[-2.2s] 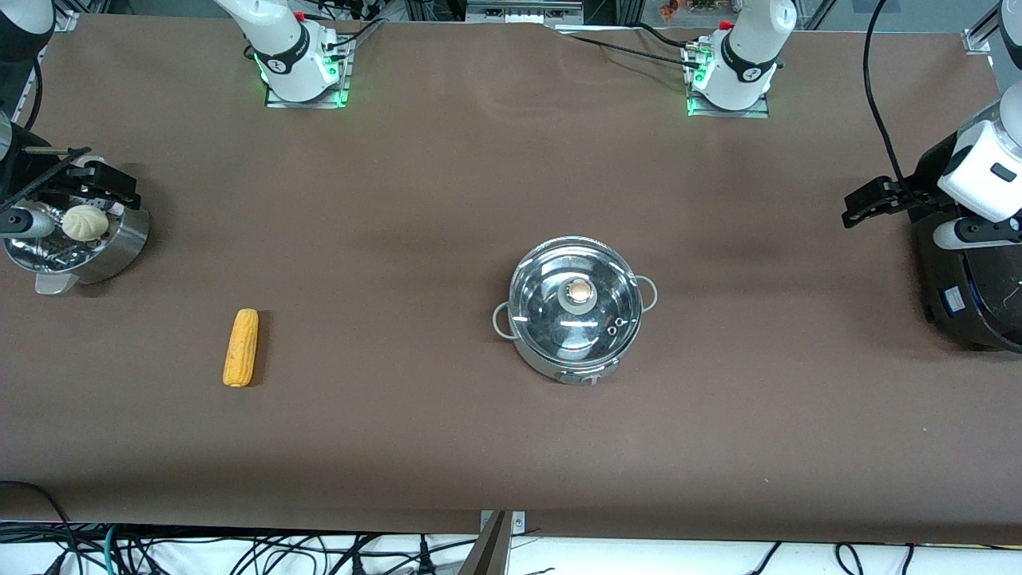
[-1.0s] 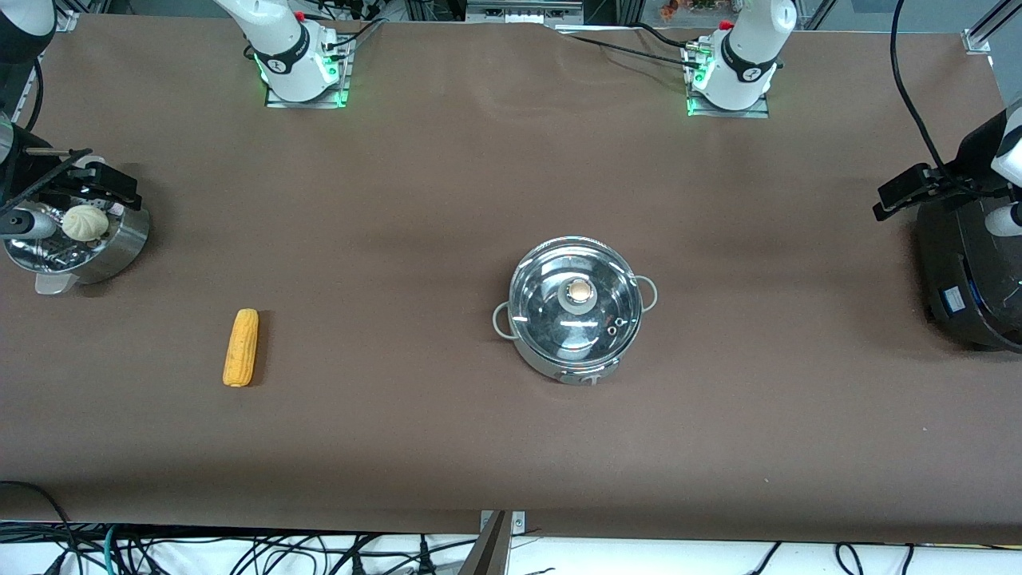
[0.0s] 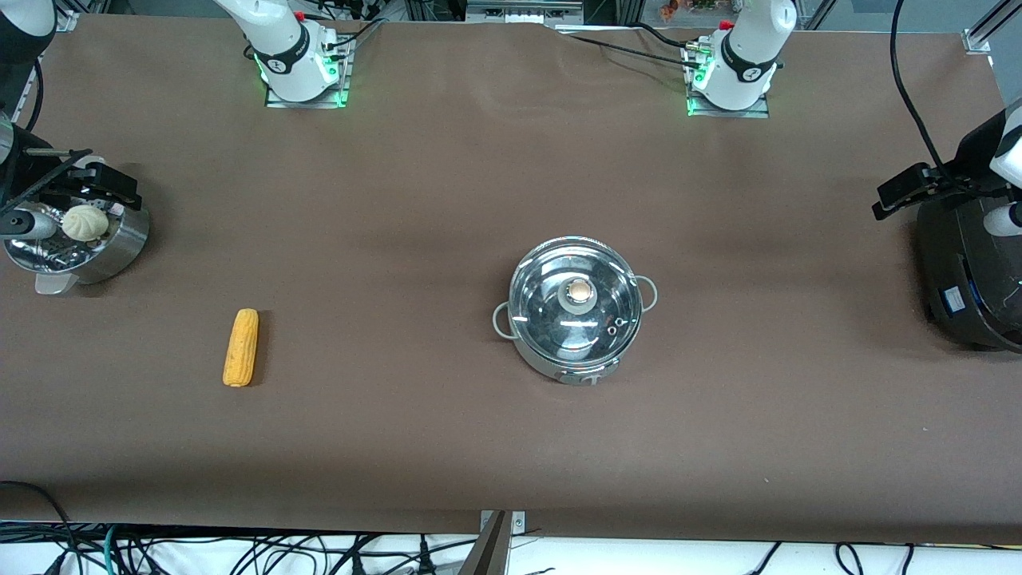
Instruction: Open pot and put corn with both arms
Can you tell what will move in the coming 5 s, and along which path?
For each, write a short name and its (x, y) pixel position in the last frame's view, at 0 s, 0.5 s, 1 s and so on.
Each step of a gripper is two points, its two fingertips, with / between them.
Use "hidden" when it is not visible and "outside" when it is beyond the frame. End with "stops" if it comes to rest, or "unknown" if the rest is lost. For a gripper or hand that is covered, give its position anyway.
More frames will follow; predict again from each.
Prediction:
robot's left gripper: (877, 212)/(941, 205) (877, 212)/(941, 205) (877, 212)/(941, 205) (877, 212)/(941, 205) (877, 212)/(941, 205) (875, 212)/(939, 205) (863, 224)/(925, 217) (806, 223)/(865, 221) (683, 235)/(737, 232) (582, 266)/(633, 260) (556, 285)/(603, 281)
robot's right gripper: (71, 204)/(135, 204) (70, 205)/(135, 205) (70, 205)/(135, 205) (70, 205)/(135, 205) (70, 205)/(135, 205) (67, 207)/(132, 208) (51, 237)/(117, 239) (75, 269)/(134, 272) (133, 316)/(182, 320) (177, 333)/(222, 335) (192, 338)/(236, 340)

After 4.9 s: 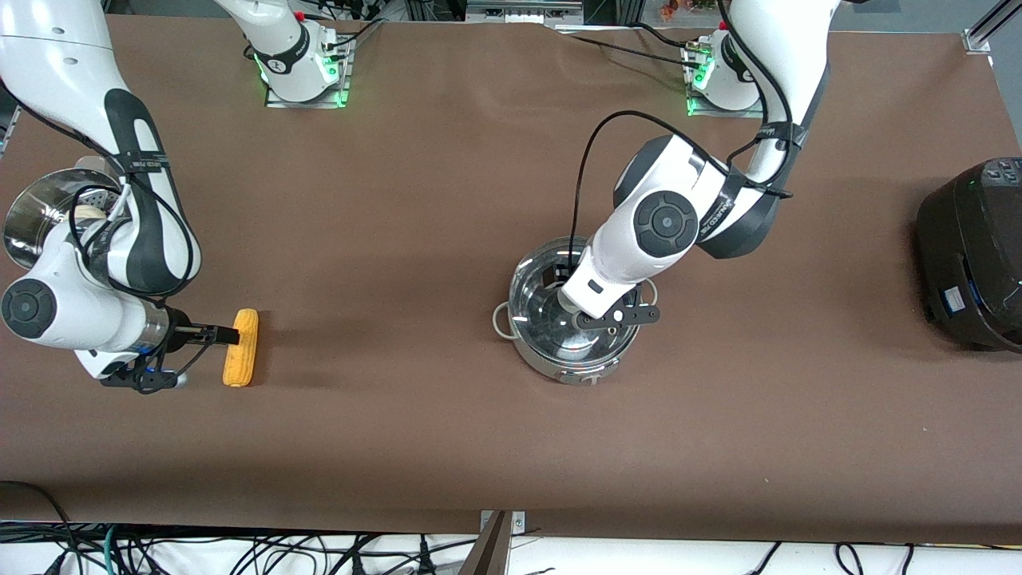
yellow corn cob: (241, 347) (241, 347) (241, 347) (241, 347) (238, 351) (224, 362) (221, 365) (312, 342) (455, 320) (543, 311) (567, 313)
glass pot lid with knob: (575, 299) (575, 299) (575, 299) (576, 299) (584, 300) (622, 303) (700, 304) (757, 289) (779, 297) (786, 306) (785, 308)
robot's left gripper: (556, 283)/(604, 279) (553, 291)/(600, 287) (552, 292)/(595, 289) (563, 294)/(588, 292) (567, 294)/(592, 291) (611, 293)/(637, 289) (703, 307)/(729, 306) (757, 279)/(784, 279) (785, 291)/(810, 292) (791, 301)/(813, 302) (782, 302)/(806, 303)
robot's right gripper: (191, 337)/(234, 339) (215, 345)/(258, 346) (224, 336)/(265, 337) (228, 335)/(258, 336) (236, 337)/(252, 338) (224, 350)/(240, 350) (206, 357)/(225, 357) (306, 329)/(327, 329) (481, 298)/(501, 298) (549, 291)/(566, 290) (562, 304)/(579, 302)

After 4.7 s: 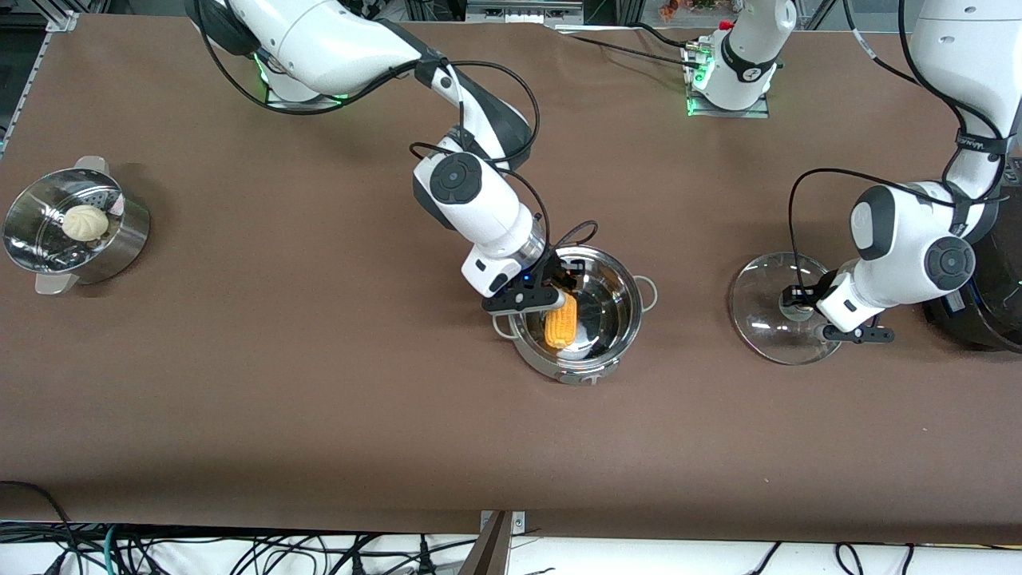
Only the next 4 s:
yellow corn cob: (562, 310) (571, 315) (589, 321) stops
robot's left gripper: (787, 302)/(809, 303) (783, 303)/(811, 304) (803, 303)/(845, 304) (858, 262)/(914, 261) (921, 209)/(992, 205) (924, 216)/(995, 212) (896, 220)/(966, 220) (886, 219)/(954, 215) (898, 219)/(968, 215)
robot's right gripper: (557, 298)/(574, 296) (564, 304)/(582, 302) (551, 311)/(592, 305) (479, 313)/(529, 306) (304, 297)/(361, 297) (131, 275)/(194, 274) (76, 212)/(141, 222) (51, 168)/(116, 180) (64, 179)/(128, 181)

